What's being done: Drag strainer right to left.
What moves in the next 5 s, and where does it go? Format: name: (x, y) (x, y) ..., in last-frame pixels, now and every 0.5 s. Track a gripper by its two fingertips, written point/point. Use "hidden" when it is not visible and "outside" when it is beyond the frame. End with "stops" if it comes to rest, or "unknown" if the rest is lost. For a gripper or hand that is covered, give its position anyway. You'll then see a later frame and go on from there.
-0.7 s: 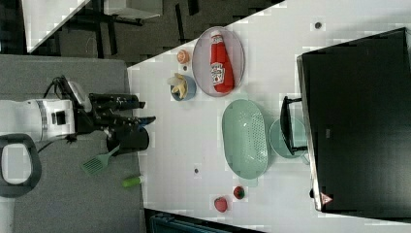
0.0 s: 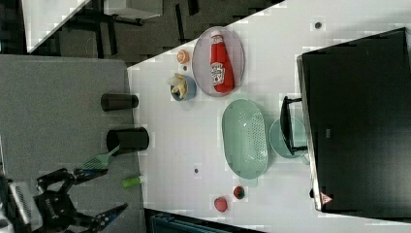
green oval strainer: (245, 139) (245, 139) (245, 139) (245, 141) (242, 143) (231, 143) (220, 143) (210, 142) (199, 139) (189, 140) (178, 141)
black two-finger gripper: (108, 171)/(128, 205) (161, 153)/(175, 184) (214, 136)/(222, 163) (237, 131)/(243, 156) (246, 131)/(251, 154) (232, 132)/(236, 154) (217, 132)/(221, 155) (205, 130)/(208, 153) (195, 128)/(197, 149) (185, 128)/(187, 149) (175, 128)/(177, 149)

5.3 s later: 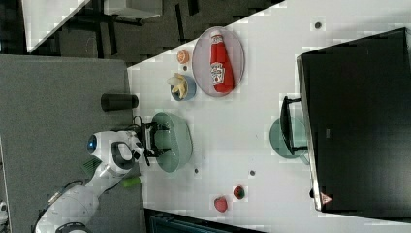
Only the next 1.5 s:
black two-finger gripper: (170, 129)/(171, 149) (172, 140)/(173, 160) (135, 128)/(143, 152) (98, 115)/(113, 143)

